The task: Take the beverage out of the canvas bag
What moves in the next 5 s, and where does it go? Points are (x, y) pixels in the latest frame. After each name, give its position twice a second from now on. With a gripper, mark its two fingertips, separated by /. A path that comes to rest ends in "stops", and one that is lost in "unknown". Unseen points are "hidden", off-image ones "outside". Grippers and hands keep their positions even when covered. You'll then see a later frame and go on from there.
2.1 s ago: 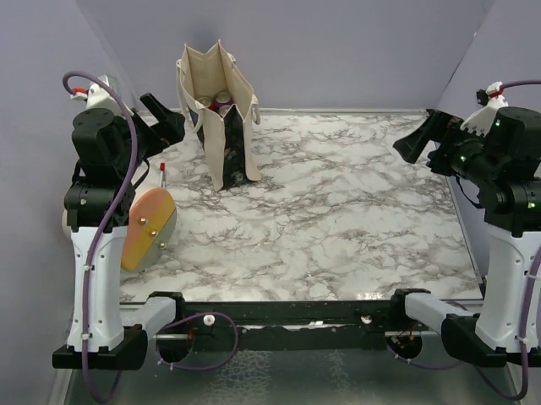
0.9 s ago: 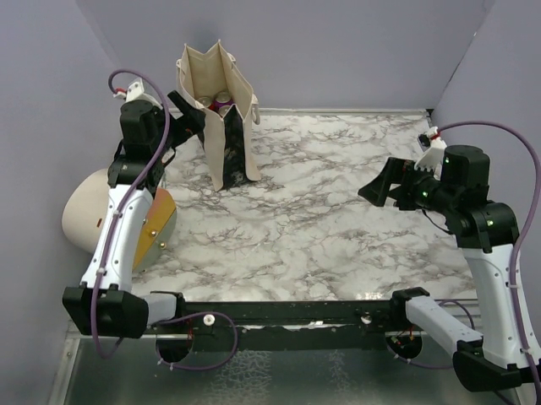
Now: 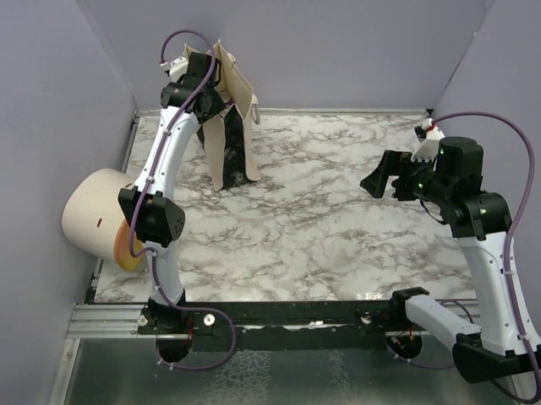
cream canvas bag: (221, 125) (222, 125) (224, 124) (229, 130) (233, 140) (235, 154) (236, 164) (243, 177) (251, 191) stops
third red soda can: hidden (226, 116) (227, 116) (227, 123) (229, 133) (232, 146) (234, 156) (248, 169) (262, 184) stops
fourth red soda can: hidden hidden hidden (236, 140) (238, 148) (242, 161) (244, 171) (253, 186) (262, 202) stops
purple soda can: (224, 105) (224, 105) (224, 105) (224, 110) (225, 120) (227, 132) (228, 141) (244, 153) (262, 166) hidden hidden
second purple soda can: hidden hidden hidden hidden hidden hidden (228, 179) (234, 191) (241, 203) stops
robot's left gripper: (195, 122)/(213, 111) (205, 122)/(208, 120) (211, 128)/(213, 127) (224, 143)/(224, 143) (233, 164)/(234, 164) (233, 186)/(233, 186) (232, 190)/(233, 190) (234, 198)/(234, 197) (229, 217)/(229, 217) (214, 216)/(231, 206) (206, 194)/(232, 182)
robot's right gripper: (363, 181)/(392, 182) (359, 180)/(387, 181) (349, 181)/(376, 184) (336, 180)/(358, 184) (316, 176)/(337, 180) (256, 146)/(280, 146) (258, 163)/(263, 162) (276, 193)/(276, 193) (278, 224)/(284, 220) (275, 200)/(296, 187) (258, 182)/(289, 165)

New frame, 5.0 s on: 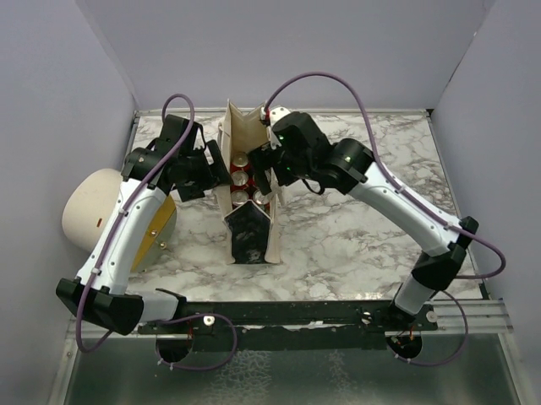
red soda can: (241, 185) (242, 185) (244, 186) (254, 182) stops
second red soda can: (242, 167) (242, 167) (243, 168) (262, 166) hidden hidden hidden hidden hidden (260, 167) (260, 167)
third red soda can: (262, 184) (262, 185) (263, 186) (274, 188) (273, 188) (272, 188) (272, 188) hidden hidden (272, 188) (272, 188)
purple soda can: hidden hidden (262, 168) (280, 172) hidden hidden hidden hidden hidden hidden (280, 172)
robot's left gripper: (206, 194)/(233, 182) (220, 167)/(227, 165) (244, 155)/(244, 155) (256, 156)/(257, 156) (251, 157)/(251, 157) (250, 158)/(251, 158) (246, 158)/(247, 158) (246, 158)/(247, 158) (242, 160)/(243, 160) (232, 127)/(243, 132) (252, 168)/(256, 171)
robot's right gripper: (257, 182)/(287, 165) (279, 198)/(283, 195) (267, 212)/(269, 210) (258, 215)/(263, 211) (288, 207)/(312, 190) (256, 171)/(276, 144) (255, 169)/(264, 148) (278, 197)/(287, 175) (276, 205)/(289, 178) (268, 201)/(281, 175) (269, 193)/(288, 166)

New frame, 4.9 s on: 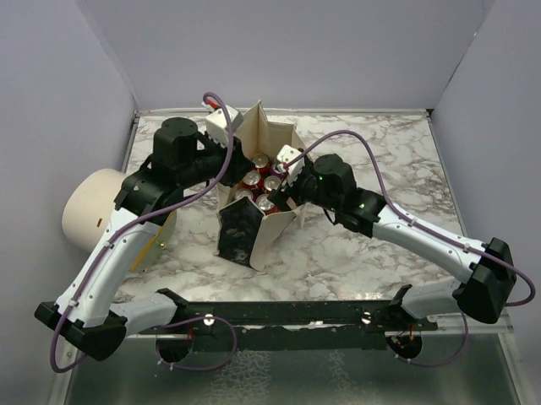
robot's left gripper: (250, 161)/(255, 164) (251, 195)/(255, 199) (250, 216)/(253, 221) (250, 219)/(253, 224) (248, 218)/(252, 223) (261, 199)/(265, 204) (263, 208)/(267, 214) (265, 206)/(268, 211) (237, 164)/(254, 174) (211, 142)/(236, 148) (210, 154)/(231, 159)
robot's right gripper: (269, 195)/(286, 169) (268, 180)/(290, 154) (244, 147)/(267, 131) (267, 193)/(288, 176) (279, 217)/(289, 188) (268, 182)/(292, 163) (261, 168)/(282, 151) (254, 180)/(264, 156) (262, 198)/(272, 171) (252, 180)/(267, 154) (244, 175)/(261, 152)

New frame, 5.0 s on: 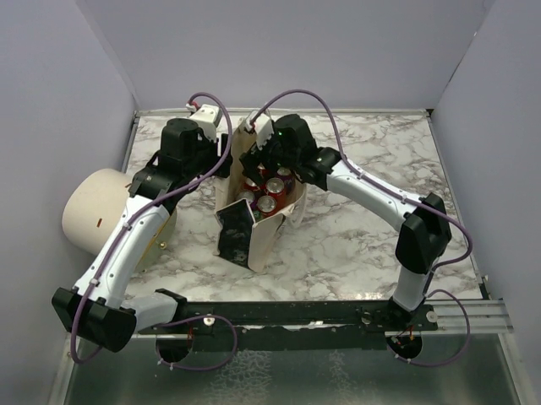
robot's left gripper: (209, 153)/(231, 159) (226, 158)/(228, 159) (238, 158)/(238, 158) (240, 158)/(241, 158) (241, 159)/(241, 159) (241, 159)/(241, 159) (241, 159)/(241, 159) (242, 159)/(242, 160) (240, 159)/(240, 159) stops
robot's right gripper: (243, 173)/(261, 150) (252, 184)/(263, 164) (256, 182)/(266, 166) (258, 182)/(267, 166) (249, 183)/(260, 169) (249, 186)/(267, 173) (245, 183)/(266, 174) (243, 185)/(265, 177) stops

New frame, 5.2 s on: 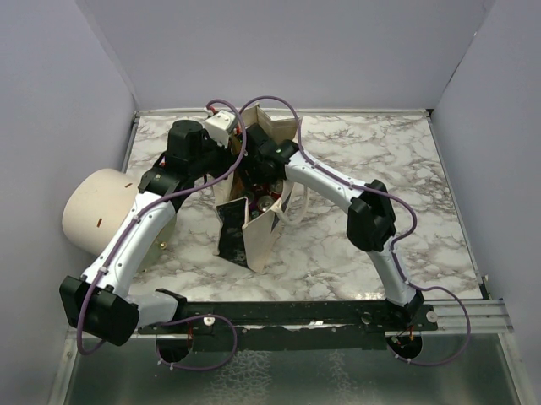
red soda can: (255, 183) (256, 181) (256, 174) (256, 166) (259, 156) (309, 148) (346, 174) (347, 236) (341, 242) stops
robot's right gripper: (246, 184)/(263, 176) (246, 183)/(263, 174) (239, 160)/(257, 150) (243, 158)/(261, 148) (251, 144)/(270, 134) (285, 116)/(308, 107) (348, 169)/(373, 163) (341, 232)/(362, 228) (335, 233)/(356, 232) (335, 233)/(356, 233) (331, 229)/(360, 229)

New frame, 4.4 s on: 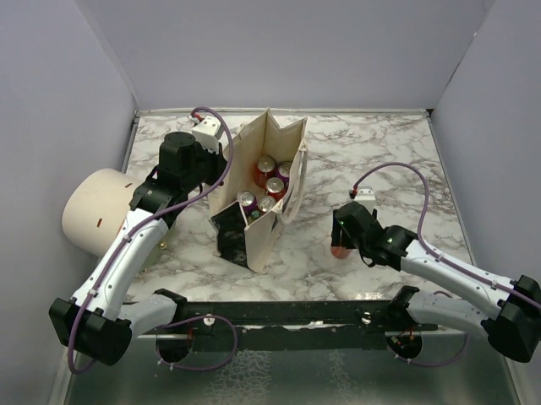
robot's left gripper: (227, 162)/(228, 163) (228, 162)/(228, 162) (232, 161)/(232, 161) (236, 162)/(236, 162) (241, 158)/(241, 158) (242, 157)/(242, 157) (242, 158)/(242, 158) (237, 156)/(237, 157) stops
robot's right gripper: (335, 233)/(356, 233) (331, 229)/(360, 229) (311, 195)/(339, 175) (259, 162)/(273, 137) (257, 169)/(265, 155) (266, 168)/(274, 158) (246, 161)/(262, 150) (250, 169)/(269, 168) (244, 166)/(265, 170) (255, 160)/(273, 165) (249, 168)/(266, 168)

